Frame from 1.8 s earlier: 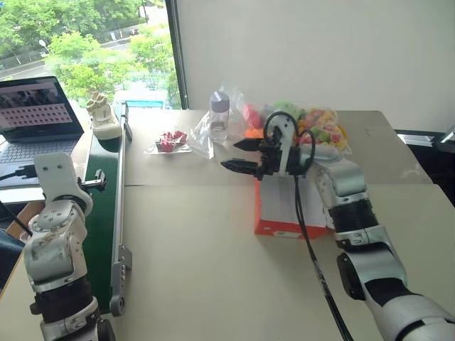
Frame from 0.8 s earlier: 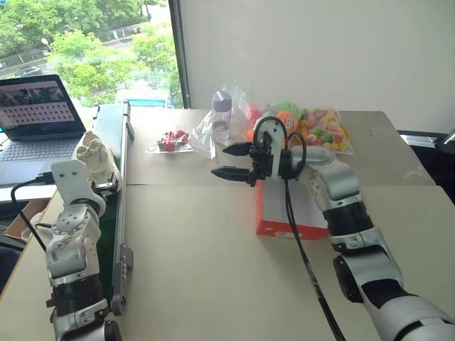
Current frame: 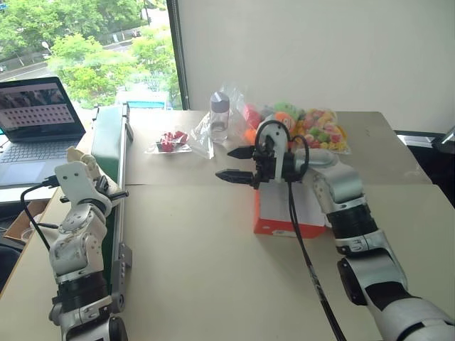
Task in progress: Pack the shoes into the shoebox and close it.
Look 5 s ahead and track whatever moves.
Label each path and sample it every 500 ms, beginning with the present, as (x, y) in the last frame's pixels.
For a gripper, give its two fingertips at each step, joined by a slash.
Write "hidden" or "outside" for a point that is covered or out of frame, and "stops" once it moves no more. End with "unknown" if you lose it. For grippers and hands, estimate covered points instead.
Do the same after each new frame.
cream clog shoe: (93, 175) (87, 160) (139, 126) (198, 99) (235, 102) (255, 116) (272, 125) (288, 134) (300, 169) (307, 197) (304, 196)
left gripper: (85, 178)/(104, 176) (81, 161)/(99, 158) (135, 130)/(149, 126) (195, 103)/(208, 100) (236, 106)/(248, 105) (239, 111)/(253, 113) (223, 106)/(241, 113) (207, 102)/(229, 112) (214, 116)/(235, 128) (220, 125)/(240, 136) (217, 123)/(239, 134)
right gripper: (215, 174)/(227, 153) (214, 174)/(226, 155) (220, 116)/(227, 113) (233, 80)/(237, 96) (245, 75)/(248, 92) (257, 83)/(260, 94) (273, 98)/(275, 107) (289, 112)/(290, 119) (296, 151)/(299, 152) (302, 183)/(305, 178) (290, 183)/(295, 178)

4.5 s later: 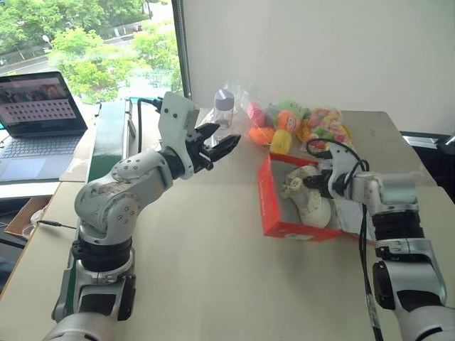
cream clog shoe: (307, 197) (304, 196) (300, 195) stops
cream clog shoe: hidden hidden hidden hidden hidden (98, 84) (106, 112) (108, 136) (108, 153) (112, 158) (116, 153)
left gripper: (220, 125)/(240, 136) (217, 123)/(239, 134) (186, 123)/(210, 132) (145, 126)/(176, 130) (65, 156)/(97, 155) (57, 175)/(88, 173) (76, 174)/(106, 173) (90, 177)/(120, 175) (97, 177)/(126, 176) (100, 173)/(122, 171) (102, 160)/(117, 158)
right gripper: (302, 183)/(305, 178) (290, 183)/(295, 178) (270, 152)/(284, 140) (242, 129)/(262, 113) (213, 148)/(225, 128) (211, 163)/(226, 143) (207, 166)/(223, 146) (207, 167)/(223, 147) (208, 166)/(225, 146) stops

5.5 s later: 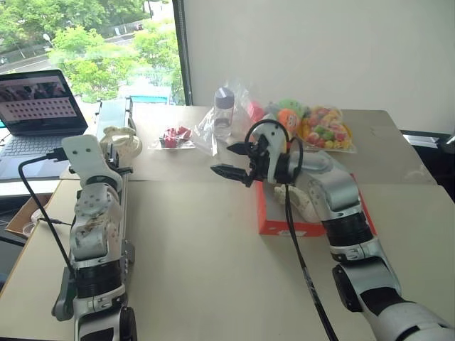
cream clog shoe: (119, 148) (140, 170) (151, 179) (152, 179) (156, 178) (167, 151) (194, 108) (232, 88) (267, 98) (289, 106) (291, 114)
left gripper: (105, 148)/(112, 144) (96, 157)/(110, 154) (112, 158)/(135, 157) (131, 168)/(157, 168) (146, 186)/(162, 185) (161, 171)/(170, 168) (188, 135)/(195, 134) (223, 120)/(229, 120) (250, 132)/(257, 132) (263, 143)/(269, 144) (249, 143)/(255, 147)
right gripper: (210, 168)/(227, 148) (210, 168)/(227, 148) (211, 167)/(228, 147) (213, 167)/(229, 147) (214, 165)/(231, 145) (216, 156)/(234, 139) (235, 110)/(246, 106) (266, 61)/(268, 67) (277, 49)/(278, 61) (278, 68)/(282, 78) (278, 88)/(282, 94)

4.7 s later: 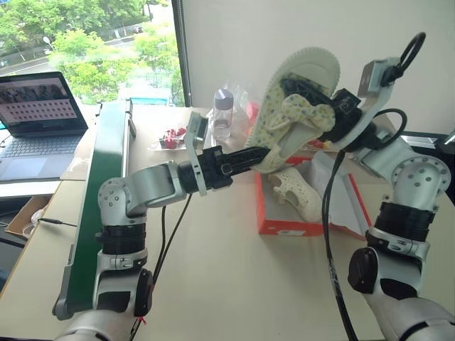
cream clog shoe: (296, 195) (296, 195) (304, 196) (304, 199) (307, 201) (308, 201) (304, 200) (300, 200) stops
cream clog shoe: (295, 109) (289, 117) (291, 163) (299, 191) (291, 196) (290, 202) (285, 203) (279, 204) stops
left gripper: (265, 148)/(271, 150) (237, 141)/(244, 145) (217, 132)/(224, 136) (216, 140)/(223, 143) (216, 143)/(223, 146) (217, 144)/(224, 146) (221, 144)/(228, 147) (225, 144)/(232, 147) (210, 148)/(222, 152) (192, 162)/(212, 169) (193, 164)/(213, 172)
right gripper: (280, 81)/(284, 88) (276, 93)/(280, 99) (278, 146)/(282, 149) (282, 178)/(286, 175) (274, 186)/(279, 182) (272, 191)/(280, 185) (265, 183)/(277, 175) (257, 176)/(273, 166) (262, 168)/(274, 161) (267, 173)/(272, 173) (271, 173)/(279, 178)

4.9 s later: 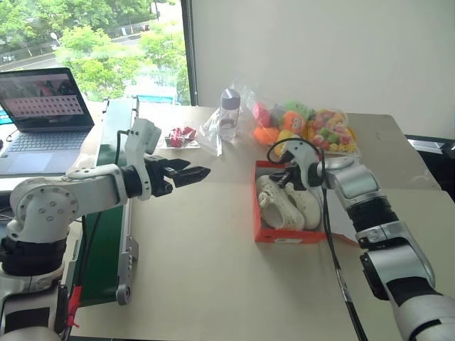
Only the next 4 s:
red shoebox with hinged lid: (311, 201) (311, 201) (311, 201) (311, 201) (318, 200) (326, 189) (315, 187) (298, 195) (283, 202)
left gripper: (191, 163)/(211, 170) (202, 168)/(220, 180) (229, 185)/(238, 206) (227, 182)/(235, 203) (225, 177)/(233, 199) (224, 176)/(232, 198) (215, 175)/(226, 196) (201, 175)/(214, 194) (187, 178)/(203, 195)
right gripper: (269, 177)/(278, 184) (277, 156)/(283, 153) (343, 224)/(350, 223) (333, 241)/(339, 240) (348, 237)/(353, 235) (378, 208)/(383, 206) (346, 196)/(351, 193) (296, 196)/(301, 193) (253, 198)/(258, 195)

